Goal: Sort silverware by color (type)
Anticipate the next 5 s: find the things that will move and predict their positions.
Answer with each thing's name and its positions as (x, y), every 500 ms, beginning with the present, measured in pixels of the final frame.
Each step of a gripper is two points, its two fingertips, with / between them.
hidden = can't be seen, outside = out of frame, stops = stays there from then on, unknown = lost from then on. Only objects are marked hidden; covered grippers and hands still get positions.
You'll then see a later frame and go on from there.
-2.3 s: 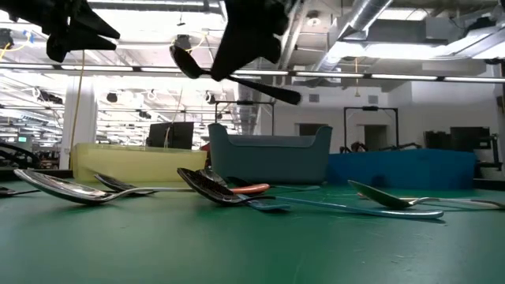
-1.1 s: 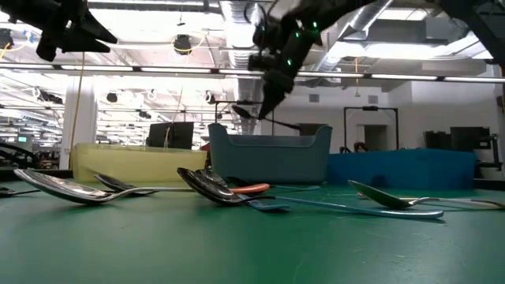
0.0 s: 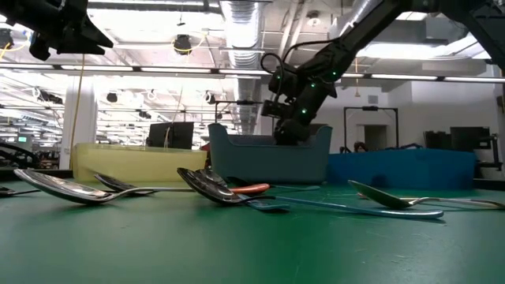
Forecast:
robot's right gripper: (267, 164)/(267, 164) (269, 166)/(269, 166) (261, 107)/(261, 107) (265, 44)/(265, 46) outside outside (290, 76)/(291, 85) (258, 88)/(267, 95) (298, 145)/(304, 149) (307, 215)/(307, 206) (294, 210)/(297, 207)

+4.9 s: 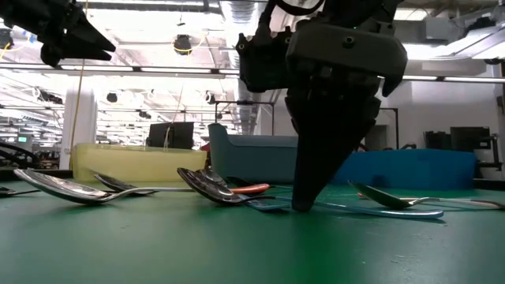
blue-handled spoon: (305, 201) (294, 199) (300, 199) (292, 162) (263, 105) (250, 91) (265, 106) (317, 115) (359, 119) hidden hidden
robot's right gripper: (295, 211)/(298, 207) (295, 209)/(296, 208) (298, 207)/(298, 207) (289, 167)/(289, 167) (266, 100)/(266, 101) (250, 92)/(250, 92) (266, 111)/(265, 111) (316, 113)/(316, 113) (374, 130)/(374, 130) (393, 157)/(393, 157) (402, 168)/(403, 168)

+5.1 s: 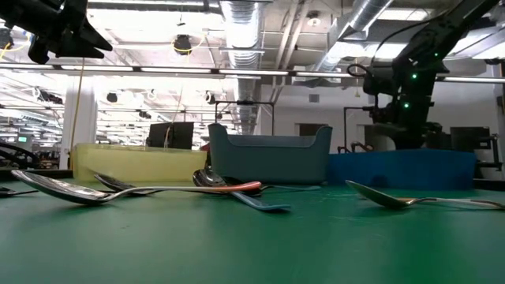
robot's right gripper: (401, 168)/(402, 167) (394, 174)/(395, 174) (396, 181)/(399, 180) (379, 157)/(386, 156) (352, 96)/(359, 98) (344, 49)/(350, 59) (364, 82)/(368, 92) (419, 124)/(420, 132) (350, 134)/(345, 137) (440, 140)/(435, 147) (451, 185)/(442, 183)

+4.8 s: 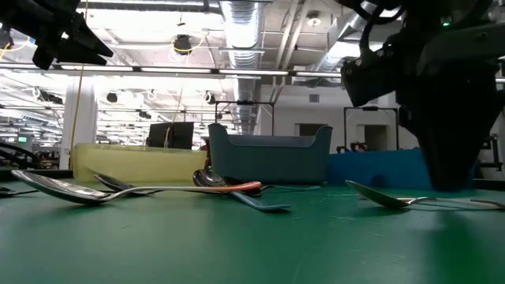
orange-handled utensil: (436, 200) (436, 200) (434, 199) (434, 197) (432, 197) (431, 198) (429, 198) (382, 179) (321, 166) (283, 174) (279, 182)
robot's right gripper: (458, 193)/(447, 192) (446, 201)/(440, 201) (425, 201)/(421, 200) (419, 201)/(419, 201) (430, 213)/(430, 215) (426, 215)/(426, 215) (408, 207)/(408, 207) (387, 193)/(387, 193) (306, 132)/(306, 132) (276, 99)/(278, 100) (280, 122)/(287, 128)

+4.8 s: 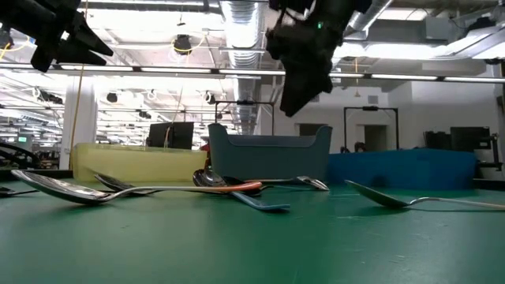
orange-handled utensil: (279, 182) (279, 182) (279, 182) (269, 165) (259, 148) (249, 130) (193, 66) (185, 34) (176, 45) (171, 90) (166, 134)
robot's right gripper: (280, 111)/(287, 116) (273, 132)/(280, 137) (287, 179)/(292, 180) (296, 192)/(299, 191) (295, 188)/(296, 188) (246, 137)/(246, 137) (188, 68)/(189, 69) (186, 34)/(186, 34) (167, 35)/(168, 36) (147, 87)/(147, 88) (156, 124)/(157, 124)

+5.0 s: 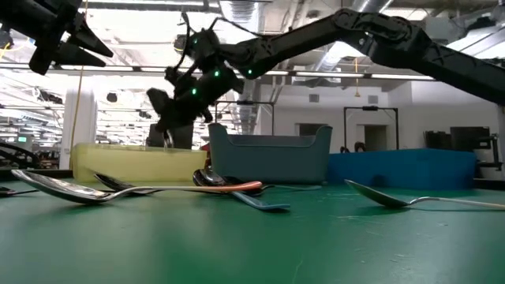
robot's left gripper: (106, 65)/(113, 57) (106, 66)/(112, 58) (106, 66)/(112, 58) (106, 66)/(112, 58) (107, 69)/(111, 61) (105, 71)/(107, 62) (105, 71)/(107, 62) (105, 71)/(107, 62) stops
robot's right gripper: (156, 124)/(157, 124) (159, 140)/(160, 140) (160, 141)/(164, 142) (161, 114)/(166, 115) (195, 25)/(198, 28) outside (194, 2)/(197, 8) (144, 42)/(148, 50) (160, 56)/(164, 62) (150, 50)/(155, 56) (145, 124)/(153, 127)

